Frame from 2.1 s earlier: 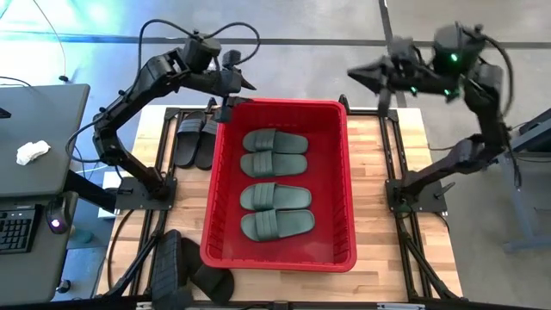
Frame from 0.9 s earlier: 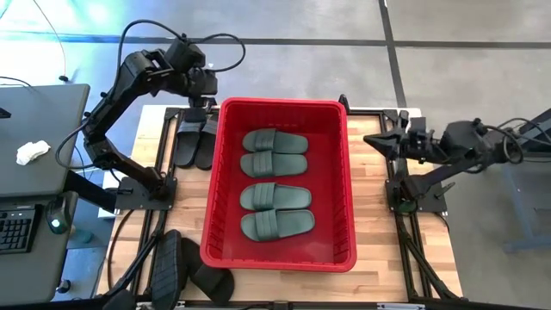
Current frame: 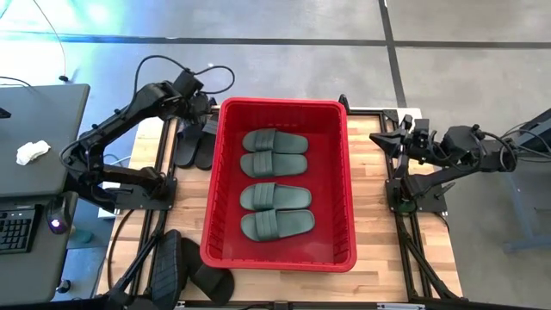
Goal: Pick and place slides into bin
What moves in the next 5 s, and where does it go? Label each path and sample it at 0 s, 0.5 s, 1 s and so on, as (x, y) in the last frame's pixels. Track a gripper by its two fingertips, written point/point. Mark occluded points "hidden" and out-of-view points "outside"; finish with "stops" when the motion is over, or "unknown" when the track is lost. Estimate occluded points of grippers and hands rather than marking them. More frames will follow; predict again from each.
red plastic bin: (280, 183) (280, 183) (280, 183) (280, 183) (280, 183) (285, 186) (297, 193) (300, 196) (301, 196) (303, 195) (308, 190)
green slide sandal: (275, 142) (275, 142) (275, 142) (275, 142) (275, 142) (282, 144) (296, 149) (299, 150) (301, 150) (302, 149) (303, 145)
green slide sandal: (274, 164) (274, 164) (274, 164) (274, 164) (274, 164) (280, 166) (293, 171) (295, 173) (297, 173) (299, 172) (300, 168)
green slide sandal: (275, 197) (275, 197) (275, 197) (275, 197) (276, 197) (281, 199) (292, 205) (295, 206) (296, 206) (297, 205) (300, 201)
green slide sandal: (277, 224) (277, 224) (277, 224) (277, 224) (278, 224) (282, 226) (293, 233) (295, 235) (296, 235) (296, 233) (301, 228)
robot's left gripper: (196, 109)/(198, 117) (195, 129)/(195, 136) (194, 131)/(192, 138) (196, 127)/(196, 134) (204, 146)/(203, 153) (224, 160)/(221, 166) (239, 175)/(235, 181) (241, 183)/(236, 189) (244, 181)/(240, 187) (247, 180)/(243, 186) (252, 180)/(248, 186)
robot's right gripper: (368, 136)/(368, 136) (368, 138)/(368, 138) (368, 138)/(368, 138) (367, 139)/(367, 139) (367, 137)/(367, 137) (367, 137)/(367, 137) (366, 142)/(366, 142) (374, 164)/(374, 164) (382, 178)/(382, 178) (375, 185)/(375, 185) (377, 175)/(377, 175)

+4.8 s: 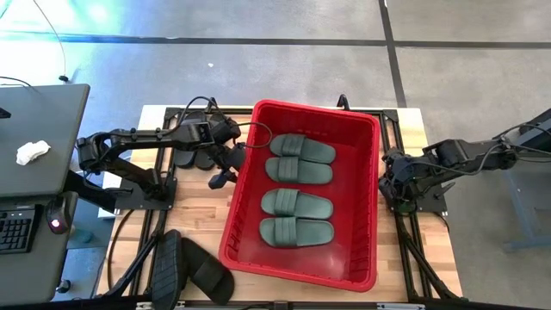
black slide sandal: (208, 142) (209, 142) (209, 142) (209, 142) (209, 142) (209, 142) (209, 142) (210, 142) (211, 142) (215, 141) (223, 126)
red plastic bin: (303, 194) (316, 183) (322, 181) stops
green slide sandal: (299, 171) (302, 164) stops
green slide sandal: (297, 204) (305, 195) (309, 194) stops
green slide sandal: (296, 232) (307, 223) (313, 221) stops
robot's left gripper: (248, 180)/(245, 187) (255, 178)/(252, 185) (260, 177)/(257, 183) (260, 178)/(257, 184) (237, 155)/(236, 162) (218, 141)/(216, 148) (212, 129)/(211, 136) (215, 132)/(213, 139) (216, 128)/(214, 135) (217, 130)/(217, 136) (216, 129)/(216, 129)
robot's right gripper: (374, 181)/(374, 181) (380, 163)/(380, 163) (384, 159)/(384, 159) (386, 159)/(386, 159) (387, 159)/(387, 159) (389, 147)/(389, 147) (385, 141)/(385, 141) stops

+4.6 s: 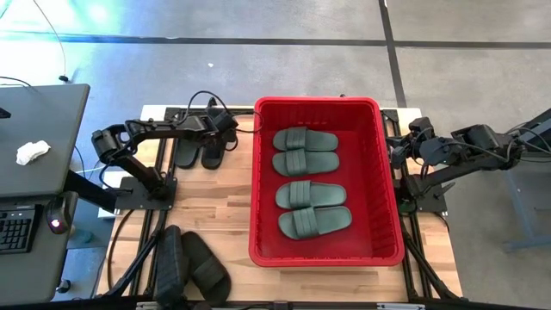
black slide sandal: (215, 140) (224, 122) (234, 104) (243, 91) (251, 96) (260, 102) (261, 101) (262, 101) (263, 101) stops
robot's left gripper: (217, 129)/(217, 133) (216, 127)/(216, 128) (229, 98)/(229, 98) (236, 70)/(236, 70) (246, 78)/(246, 78) (255, 84)/(255, 84) (257, 86)/(257, 86) (261, 88)/(261, 88) (262, 90)/(262, 90) (264, 91)/(264, 91) (266, 93)/(266, 93)
robot's right gripper: (384, 140)/(384, 140) (385, 138)/(385, 138) (377, 135)/(377, 135) (337, 128)/(340, 122) (283, 130)/(286, 119) (263, 130)/(261, 121) (263, 127)/(261, 118) (262, 125)/(260, 116) (264, 118)/(263, 112) (268, 113)/(266, 104) (266, 114)/(265, 110)

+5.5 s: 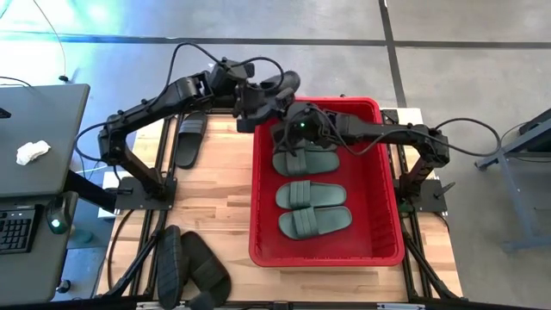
black slide sandal: (272, 96) (294, 91) (301, 104) (306, 122) (302, 141) (291, 151) (286, 154) (286, 150) (289, 142) (290, 142) (298, 151)
robot's left gripper: (267, 96)/(267, 101) (252, 84)/(253, 96) (265, 91)/(263, 102) (268, 101)/(264, 108) (264, 112)/(260, 113) (268, 120)/(265, 120) (272, 132)/(268, 132) (274, 129)/(273, 130) (276, 128)/(276, 128) (279, 124)/(279, 124) (283, 120)/(283, 120)
robot's right gripper: (272, 110)/(271, 108) (291, 102)/(291, 100) (351, 91)/(352, 88) (346, 119)/(347, 116) (321, 149)/(321, 147) (309, 155)/(308, 153) (303, 158)/(303, 156) (302, 155)/(301, 152) (302, 150)/(300, 144) (311, 141)/(311, 128) (328, 150)/(328, 137)

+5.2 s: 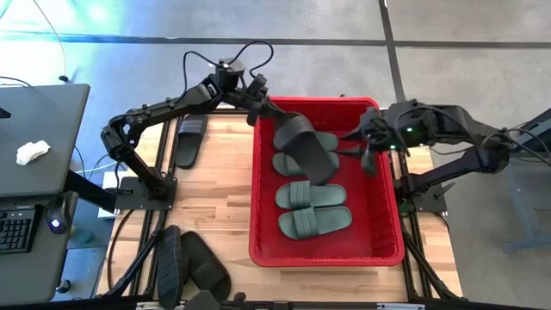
black slide sandal: (306, 148) (308, 134) (308, 134) (303, 135) (305, 135) (306, 128) (310, 120) (311, 117) (311, 115) (312, 115) (325, 115)
robot's left gripper: (285, 114)/(285, 114) (286, 102)/(286, 102) (286, 102)/(286, 102) (286, 101)/(286, 101) (286, 101)/(286, 101) (285, 96)/(285, 96) (286, 91)/(286, 91) (286, 82)/(286, 82) (286, 82)/(286, 82) (287, 85)/(287, 87) (278, 85)/(275, 93)
robot's right gripper: (339, 152)/(340, 140) (362, 144)/(366, 142) (339, 148)/(341, 147) (328, 154)/(331, 153) (339, 151)/(342, 149) (335, 148)/(338, 146) (340, 143)/(344, 140) (340, 136)/(344, 133) (335, 133)/(339, 131) (337, 131)/(338, 130) (354, 130)/(355, 129)

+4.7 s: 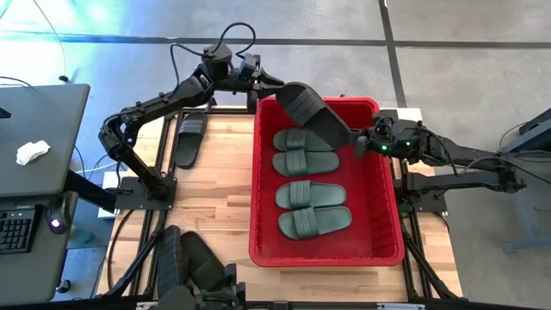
black slide sandal: (313, 115) (333, 115) (321, 135) (313, 130) (306, 126) (306, 127) (306, 127) (307, 128) (310, 130) stops
robot's left gripper: (284, 84)/(284, 88) (276, 92)/(271, 101) (273, 101)/(267, 109) (273, 102)/(267, 109) (273, 102)/(267, 109) (273, 102)/(268, 108) (274, 103)/(268, 110) stops
robot's right gripper: (341, 130)/(342, 130) (358, 128)/(360, 128) (346, 132)/(347, 131) (328, 128)/(329, 127) (326, 119)/(327, 119) (326, 119)/(327, 119) (326, 118)/(328, 118) (324, 117)/(331, 117) (331, 110)/(340, 110) (332, 121)/(340, 119) (322, 126)/(326, 122)

